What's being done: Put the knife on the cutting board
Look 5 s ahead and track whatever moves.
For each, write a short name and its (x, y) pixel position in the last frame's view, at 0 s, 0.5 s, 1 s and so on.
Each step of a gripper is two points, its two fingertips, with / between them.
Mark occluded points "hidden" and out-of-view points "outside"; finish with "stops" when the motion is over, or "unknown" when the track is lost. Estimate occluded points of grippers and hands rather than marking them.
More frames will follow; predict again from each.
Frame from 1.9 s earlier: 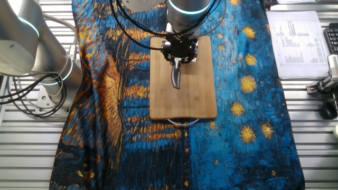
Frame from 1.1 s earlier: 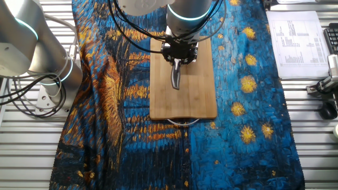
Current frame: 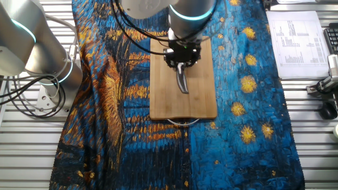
steel cleaver knife: (183, 54) (184, 58) (185, 62) (186, 64) (186, 67) (185, 69) stops
gripper: (177, 70)/(183, 70) (179, 73)/(185, 72) (180, 77)/(186, 77) (180, 79)/(186, 79) (180, 83)/(186, 83) (180, 84)/(186, 83) (180, 84)/(186, 84) (180, 84)/(186, 84) (179, 83)/(189, 83) (184, 77)/(192, 78) (200, 72)/(201, 72)

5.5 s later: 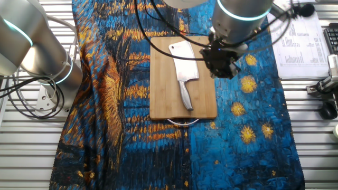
gripper: (214, 76)/(214, 76) (217, 78)/(217, 78) (219, 82)/(219, 82) (221, 89)/(221, 89) stops

